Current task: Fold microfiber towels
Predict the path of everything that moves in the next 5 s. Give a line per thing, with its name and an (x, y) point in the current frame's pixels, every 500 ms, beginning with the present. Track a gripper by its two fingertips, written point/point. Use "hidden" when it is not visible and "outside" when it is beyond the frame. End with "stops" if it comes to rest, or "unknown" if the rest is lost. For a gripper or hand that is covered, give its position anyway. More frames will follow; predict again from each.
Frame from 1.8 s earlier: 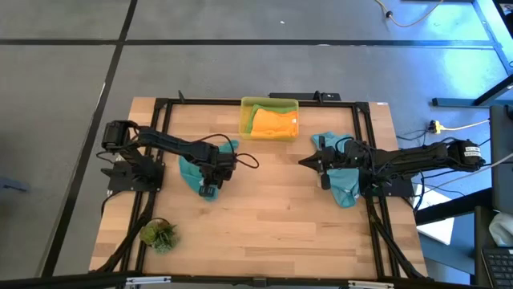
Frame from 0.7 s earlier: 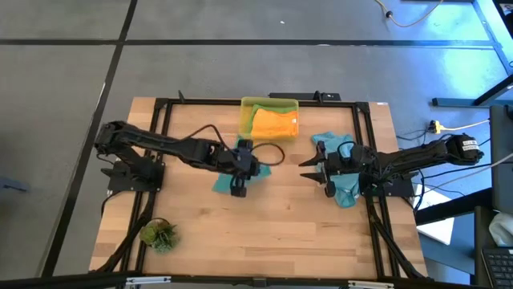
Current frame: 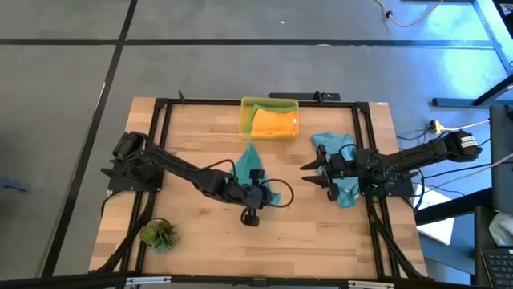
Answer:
teal microfiber towel: (252, 178) (252, 179) (252, 180) (252, 180) (244, 187) (238, 194) (233, 201) (228, 205) stops
robot's left gripper: (272, 198)/(272, 198) (273, 203)/(273, 203) (273, 204)/(273, 204) (273, 204)/(273, 204) (251, 217)/(251, 217) (241, 216)/(241, 216) (215, 234)/(215, 234) stops
robot's right gripper: (302, 178)/(300, 170) (306, 197)/(302, 188) (302, 198)/(299, 189) (300, 197)/(297, 188) (291, 212)/(286, 202) (266, 224)/(262, 214) (258, 203)/(255, 191) (244, 210)/(240, 200) (229, 210)/(225, 200) (226, 205)/(224, 195) (230, 205)/(229, 198)

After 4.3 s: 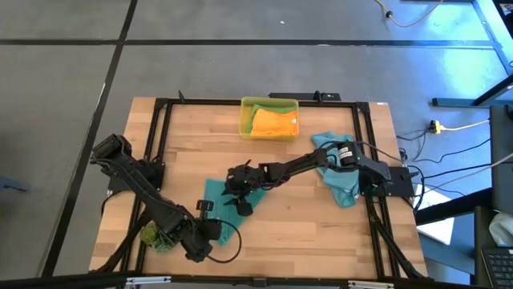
teal microfiber towel: (228, 205) (229, 205) (230, 205) (231, 206) (236, 204) stops
robot's left gripper: (214, 231)/(214, 231) (214, 230)/(214, 230) (214, 230)/(214, 230) (213, 230)/(213, 230) (214, 227)/(214, 227) (216, 225)/(216, 225) (219, 223)/(219, 223) (221, 221)/(221, 221) stops
robot's right gripper: (225, 205)/(223, 196) (229, 205)/(227, 197) (229, 204)/(228, 202) (224, 205)/(224, 204) (242, 196)/(242, 196) (241, 198)/(241, 196) (247, 202)/(244, 194) (247, 197)/(244, 189) (244, 207)/(241, 199) (242, 213)/(239, 205) (246, 208)/(245, 201)

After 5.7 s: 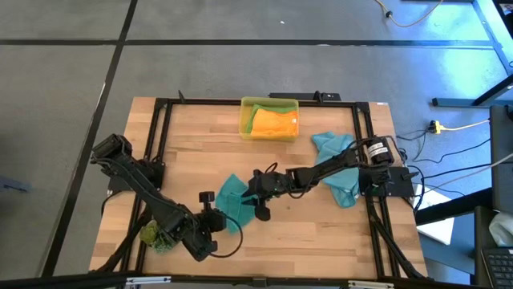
teal microfiber towel: (238, 201) (238, 201) (238, 201) (239, 201) (239, 201) (239, 201) (239, 201) (239, 198) (243, 187) (246, 169) (250, 152)
robot's left gripper: (225, 217)/(225, 217) (225, 217)/(225, 217) (225, 218)/(225, 218) (225, 218)/(225, 218) (224, 218)/(224, 218) (225, 218)/(225, 218) (225, 218)/(225, 218) (223, 214)/(223, 214) (223, 183)/(223, 183) (213, 134)/(213, 134) (216, 152)/(216, 152)
robot's right gripper: (242, 204)/(242, 197) (237, 205)/(237, 199) (237, 199)/(237, 193) (237, 196)/(238, 190) (239, 205)/(240, 199) (239, 206)/(239, 200) (238, 202)/(239, 197) (242, 196)/(242, 196) (259, 165)/(259, 165) (280, 122)/(280, 122) (288, 148)/(288, 148)

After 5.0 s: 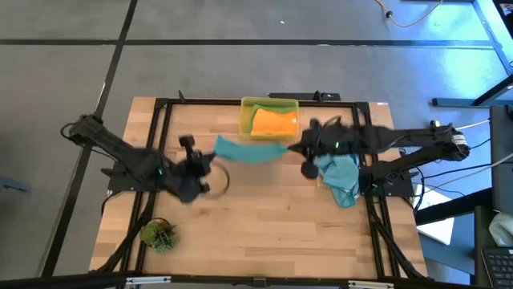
teal microfiber towel: (250, 152) (254, 181) (256, 188) (255, 183) (257, 178) (261, 175) stops
robot's left gripper: (216, 152)/(216, 152) (221, 210)/(221, 210) (227, 229)/(227, 229) (223, 198)/(223, 198) (220, 179)/(220, 179) (220, 175)/(220, 175) (230, 185)/(231, 187) (240, 198)/(241, 202) (239, 201)/(240, 207) (235, 191)/(235, 201) (235, 192)/(234, 202)
robot's right gripper: (288, 148)/(288, 148) (295, 200)/(295, 200) (297, 218)/(297, 218) (290, 182)/(290, 182) (293, 162)/(293, 162) (289, 161)/(290, 160) (285, 160)/(289, 154) (285, 173)/(287, 166) (284, 182)/(286, 174) (284, 182)/(285, 174) (284, 192)/(284, 183)

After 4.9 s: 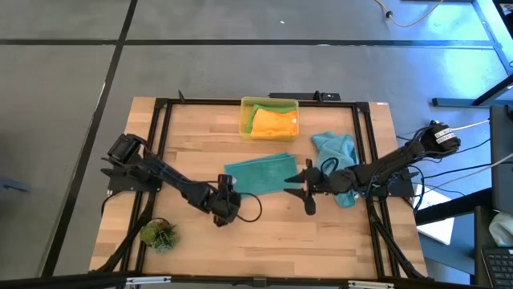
teal microfiber towel: (261, 175) (261, 176) (269, 180) (274, 184) (274, 185) (274, 185) (273, 187) (272, 189) (272, 190) (273, 192) (277, 196)
robot's left gripper: (234, 192)/(233, 202) (235, 191)/(235, 195) (253, 204)/(253, 204) (259, 208)/(259, 208) (259, 211)/(259, 211) (259, 211)/(259, 211) (249, 209)/(247, 216) (240, 212)/(239, 222) (239, 205)/(238, 216) (242, 202)/(240, 211) (243, 209)/(243, 209)
robot's right gripper: (283, 189)/(284, 181) (286, 206)/(284, 197) (270, 222)/(267, 209) (265, 220)/(264, 201) (258, 217)/(258, 202) (258, 212)/(258, 208) (258, 210)/(258, 210) (258, 210)/(258, 210) (258, 210)/(258, 210) (259, 210)/(259, 210) (265, 224)/(265, 224)

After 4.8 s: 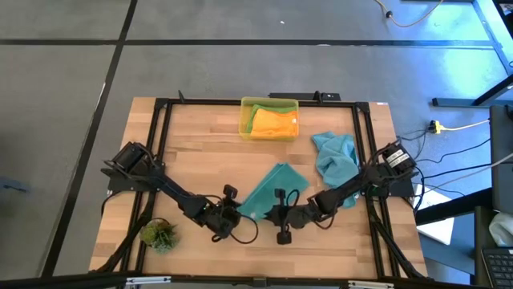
teal microfiber towel: (273, 193) (278, 199) (279, 200) (278, 200) (279, 201) stops
robot's left gripper: (241, 204)/(240, 205) (248, 220)/(248, 220) (251, 217)/(248, 224) (254, 224)/(250, 231) (254, 221)/(254, 222) stops
robot's right gripper: (261, 217)/(261, 217) (268, 225)/(268, 225) (270, 224)/(270, 224) (270, 224)/(270, 224) (271, 229)/(270, 227) (275, 241)/(273, 233) (280, 251)/(277, 240) (271, 248)/(268, 235) (275, 246)/(272, 233) (271, 246)/(269, 234) (274, 240)/(274, 240)

